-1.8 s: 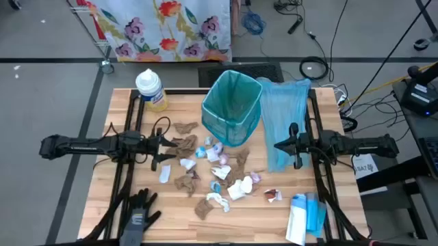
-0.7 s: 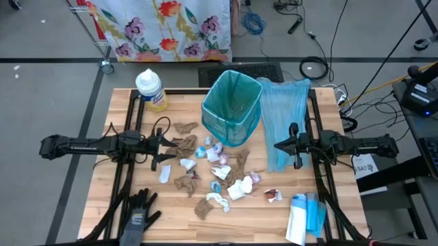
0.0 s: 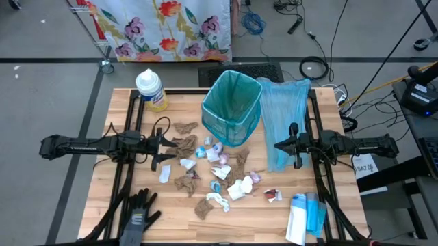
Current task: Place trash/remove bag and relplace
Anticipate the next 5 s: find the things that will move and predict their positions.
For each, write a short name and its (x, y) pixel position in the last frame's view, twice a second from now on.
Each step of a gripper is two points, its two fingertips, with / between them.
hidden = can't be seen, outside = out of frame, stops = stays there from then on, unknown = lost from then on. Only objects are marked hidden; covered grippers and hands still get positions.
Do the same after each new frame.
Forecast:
robot's left gripper: (179, 148)/(177, 157) (178, 148)/(177, 157) (179, 148)/(177, 157) (179, 148)/(177, 157) (179, 148)/(177, 157) (179, 148)/(177, 157) (178, 147)/(177, 157) (178, 148)/(177, 157) (179, 147)/(177, 157) (179, 147)/(177, 157) (176, 132)/(178, 140)
robot's right gripper: (274, 145)/(274, 145) (274, 145)/(274, 145) (274, 145)/(274, 145) (274, 145)/(274, 145) (274, 145)/(274, 145) (274, 145)/(274, 145) (274, 144)/(274, 144) (274, 132)/(274, 132) (273, 136)/(273, 136) (264, 159)/(264, 159) (260, 179)/(260, 179)

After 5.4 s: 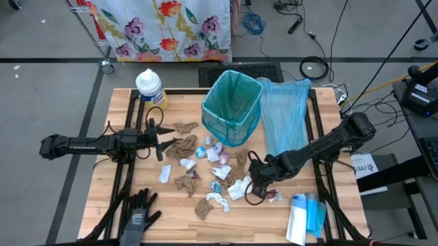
pink crumpled paper ball: hidden hidden hidden hidden (235, 81) (234, 99) (234, 113) stops
robot's right gripper: (256, 181)/(257, 180) (255, 179)/(258, 173) (251, 176)/(252, 175) (272, 147)/(272, 147) (245, 87)/(245, 87) (234, 88)/(238, 85) (251, 97)/(257, 92) (270, 118)/(276, 114) (272, 161)/(279, 157) (271, 188)/(277, 188) (276, 192)/(283, 192)

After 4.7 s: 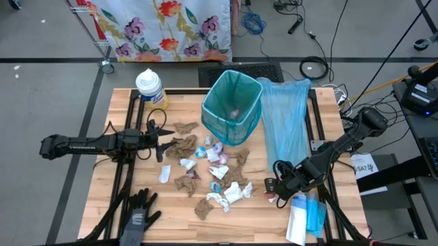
red and white crumpled wrapper: (273, 195) (273, 195) hidden (282, 172) (264, 136) (245, 99) (236, 99) (234, 114) stops
robot's left gripper: (176, 134)/(178, 143) (175, 135)/(177, 144) (175, 135)/(177, 144) (175, 135)/(177, 144) (175, 136)/(178, 142) (175, 136)/(178, 141) (174, 136)/(177, 141) (164, 125)/(168, 132) (160, 124)/(164, 131) stops
robot's right gripper: (275, 191)/(282, 190) (275, 192)/(282, 192) (278, 192)/(278, 192) (287, 165)/(287, 165) (278, 147)/(278, 147) (255, 95)/(255, 95) (234, 87)/(236, 86) (247, 96)/(254, 92) (267, 132)/(273, 128) (247, 163)/(252, 160) (242, 156)/(246, 152)

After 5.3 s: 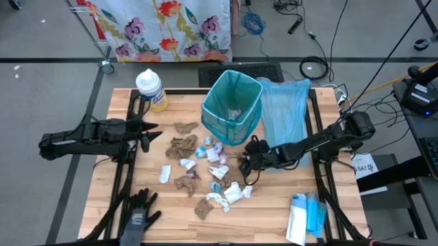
small crumpled brown paper: (241, 157) (249, 154) (258, 150) (266, 115) (239, 82) (234, 97) (233, 109) stops
robot's left gripper: (159, 126)/(163, 132) (159, 126)/(163, 132) (159, 126)/(163, 132) (159, 126)/(163, 132) (159, 126)/(163, 132) (159, 126)/(163, 132) (159, 126)/(163, 133) (159, 126)/(163, 133) (160, 127)/(163, 134) (164, 133)/(168, 139) (169, 137)/(174, 143)
robot's right gripper: (238, 158)/(243, 154) (240, 159)/(242, 157) (259, 152)/(259, 152) (264, 116)/(264, 116) (237, 88)/(237, 87) (230, 94)/(235, 89) (252, 105)/(257, 102) (267, 143)/(271, 139) (257, 170)/(261, 168) (255, 165)/(259, 162) (254, 163)/(257, 159)

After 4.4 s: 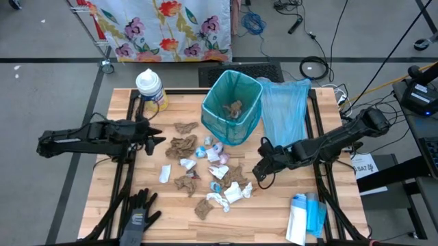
large crumpled brown paper: (183, 145) (183, 145) (183, 145) (184, 145) (186, 144) (186, 142) (180, 122) (182, 102) (208, 90) (227, 102) (232, 110)
robot's left gripper: (163, 132)/(167, 139) (169, 137)/(174, 142) (175, 136)/(178, 143) (178, 142)/(181, 150) (178, 146)/(180, 149) (179, 145)/(179, 145) (173, 125)/(173, 125) (174, 109)/(174, 109) (199, 93)/(199, 93) (223, 90)/(225, 93) (209, 92)/(213, 99)

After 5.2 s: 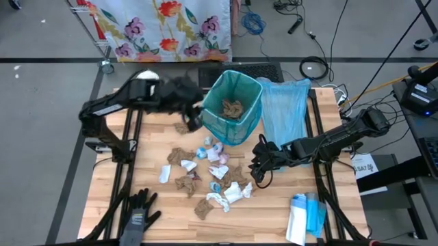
small crumpled brown paper: (185, 127) (185, 127) (185, 127) (186, 127) (183, 127) (179, 128) (176, 119) (182, 103) (204, 94) (233, 90) (233, 108)
robot's left gripper: (200, 100)/(203, 106) (179, 117)/(183, 123) (182, 125)/(186, 128) (182, 125)/(186, 129) (183, 131)/(184, 132) (179, 133)/(179, 133) (173, 123)/(173, 123) (178, 106)/(178, 106) (201, 91)/(201, 91) (224, 91)/(226, 94) (212, 96)/(215, 101)

